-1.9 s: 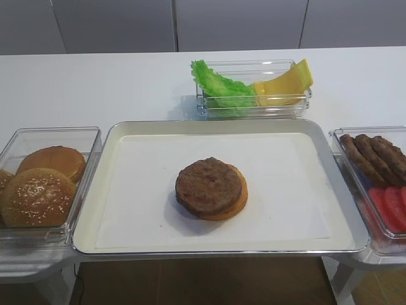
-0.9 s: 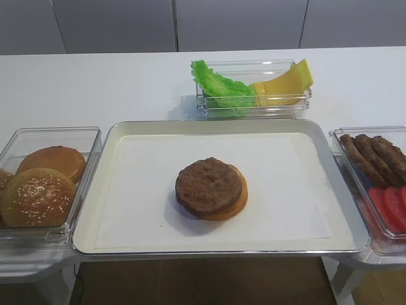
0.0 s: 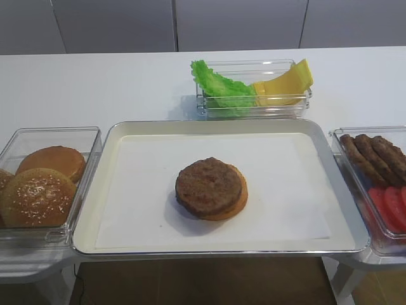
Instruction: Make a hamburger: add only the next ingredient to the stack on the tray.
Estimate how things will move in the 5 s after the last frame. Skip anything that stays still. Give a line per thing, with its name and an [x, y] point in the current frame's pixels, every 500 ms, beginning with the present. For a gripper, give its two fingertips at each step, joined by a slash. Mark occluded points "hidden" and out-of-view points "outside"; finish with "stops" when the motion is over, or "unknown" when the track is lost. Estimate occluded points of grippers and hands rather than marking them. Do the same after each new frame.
yellow cheese slice: [289, 85] [289, 85] [289, 85] [289, 85] [289, 85] [289, 85] [292, 84] [297, 76] [304, 70] [317, 71] [276, 110]
black robot gripper: outside outside outside [311, 69]/[336, 74] [303, 87]/[319, 90] [304, 85]/[314, 86] [305, 83]/[309, 84] [307, 67]/[310, 68] [311, 57]/[315, 57] [323, 57]/[326, 58] [284, 96]/[287, 97]

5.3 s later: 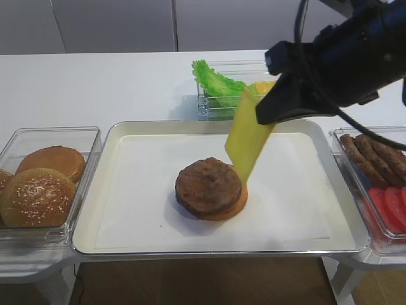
yellow cheese slice: [249, 135] [179, 168] [179, 180] [187, 183] [197, 182] [206, 181] [208, 182] stops
black robot gripper: [258, 121]/[262, 123] [180, 155]/[184, 156] [177, 167]/[181, 168] [196, 168]/[200, 169] [214, 167]/[218, 169] [227, 168]/[234, 169] [224, 175]/[239, 173] [222, 181]/[244, 177] [289, 159]/[316, 151] outside outside

